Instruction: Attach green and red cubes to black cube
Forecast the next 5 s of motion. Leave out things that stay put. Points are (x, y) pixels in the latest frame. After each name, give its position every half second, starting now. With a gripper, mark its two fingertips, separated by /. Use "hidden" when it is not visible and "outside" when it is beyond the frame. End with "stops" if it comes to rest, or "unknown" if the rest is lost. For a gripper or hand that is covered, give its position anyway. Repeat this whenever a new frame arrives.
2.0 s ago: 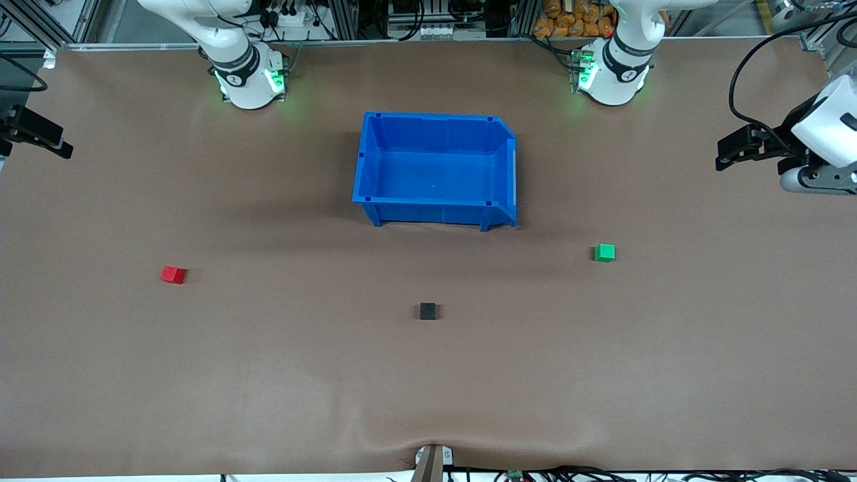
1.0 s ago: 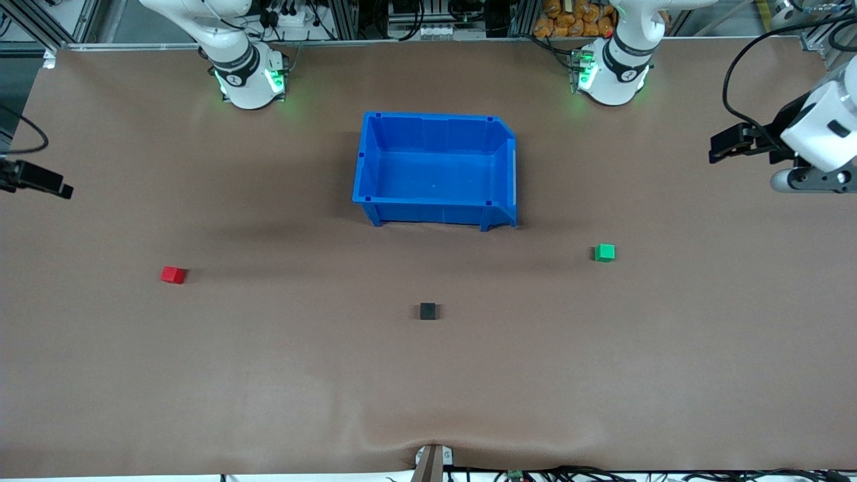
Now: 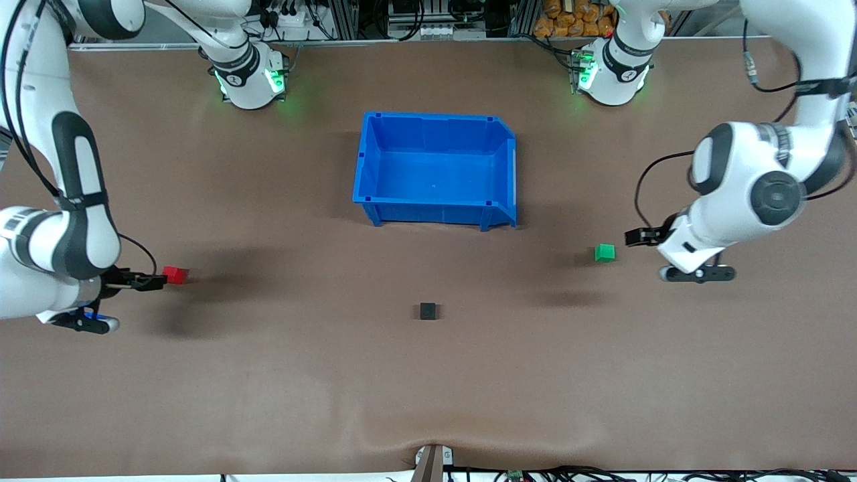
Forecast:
red cube: (173, 274) (173, 274) (173, 274) (173, 274) (196, 277) (231, 282) (319, 302) (375, 311) (398, 306) (404, 307) (410, 309)
green cube: (605, 252) (605, 252) hidden hidden hidden (592, 270) (556, 298) (528, 310) (509, 317) (498, 318) (486, 320)
robot's left gripper: (634, 246)/(675, 244) (602, 258)/(638, 258) (588, 262)/(621, 262) (595, 261)/(609, 260) (602, 266)/(615, 261) (596, 279)/(606, 267) (553, 307)/(556, 291) (533, 318)/(532, 302) (512, 324)/(511, 309) (500, 325)/(498, 310) (493, 327)/(490, 312)
robot's right gripper: (128, 271)/(163, 278) (152, 284)/(174, 289) (159, 282)/(178, 286) (163, 280)/(184, 284) (170, 277)/(184, 279) (226, 277)/(234, 288) (324, 301)/(325, 317) (380, 306)/(379, 321) (401, 299)/(400, 314) (406, 302)/(404, 317) (409, 301)/(406, 324)

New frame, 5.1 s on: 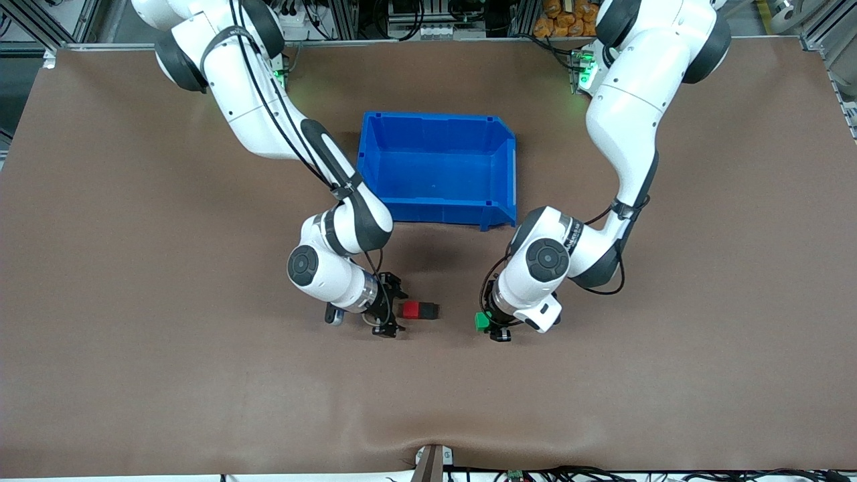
green cube: (483, 320) (454, 318) (446, 316) (446, 316) stops
robot's left gripper: (489, 328)/(486, 313) (459, 325)/(457, 310) (452, 323)/(450, 309) (450, 322)/(448, 308) (447, 320)/(445, 306) (441, 320)/(439, 294) (457, 331)/(456, 296) (555, 370)/(548, 327) (650, 346)/(654, 300) (694, 260)/(721, 230) (702, 203)/(751, 196)
robot's right gripper: (405, 299)/(402, 327) (340, 282)/(347, 319) (220, 285)/(237, 323) (93, 252)/(124, 279) (15, 205)/(68, 206) (7, 170)/(60, 167) outside/(30, 150) outside/(32, 148) outside/(42, 148) outside/(46, 148) outside/(50, 148)

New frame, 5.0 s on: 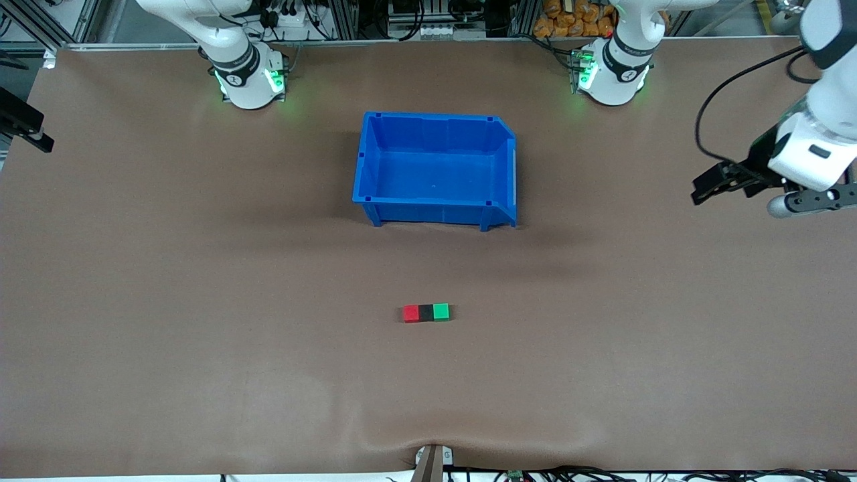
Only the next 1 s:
robot's left gripper: (699, 205)/(748, 197) (722, 179)/(779, 182) (714, 173)/(772, 178)

